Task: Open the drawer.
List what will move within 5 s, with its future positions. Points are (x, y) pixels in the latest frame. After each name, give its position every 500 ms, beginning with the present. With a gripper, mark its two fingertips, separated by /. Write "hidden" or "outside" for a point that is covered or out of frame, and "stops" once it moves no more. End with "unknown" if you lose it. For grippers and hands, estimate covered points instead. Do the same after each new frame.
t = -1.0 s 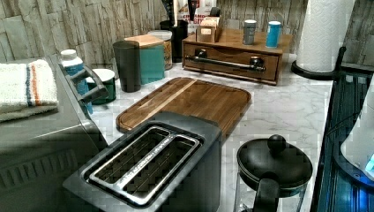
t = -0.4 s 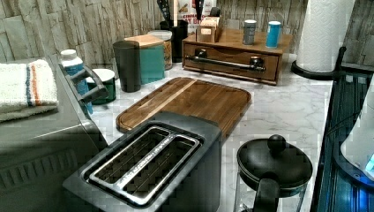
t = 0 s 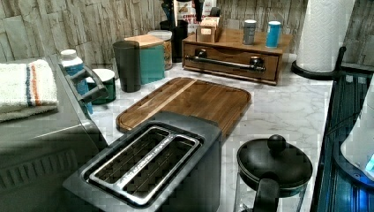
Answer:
black robot gripper: (171, 28)/(198, 21) (183, 36)/(201, 28) (195, 43)/(208, 33) (199, 48)/(211, 38) (199, 52)/(210, 41) (206, 59)/(216, 48) (212, 66)/(221, 54) (214, 73)/(223, 61) (214, 76)/(223, 64) (211, 75)/(217, 67) (209, 76)/(214, 69)

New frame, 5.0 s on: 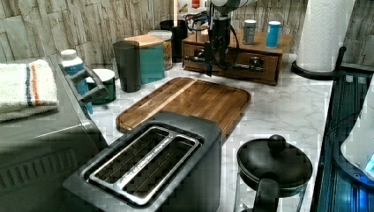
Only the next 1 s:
wooden drawer with metal handle: (231, 62) (229, 64) (221, 70)
black robot gripper: (209, 76)/(214, 69) (202, 80)/(208, 72) (189, 91)/(195, 83)

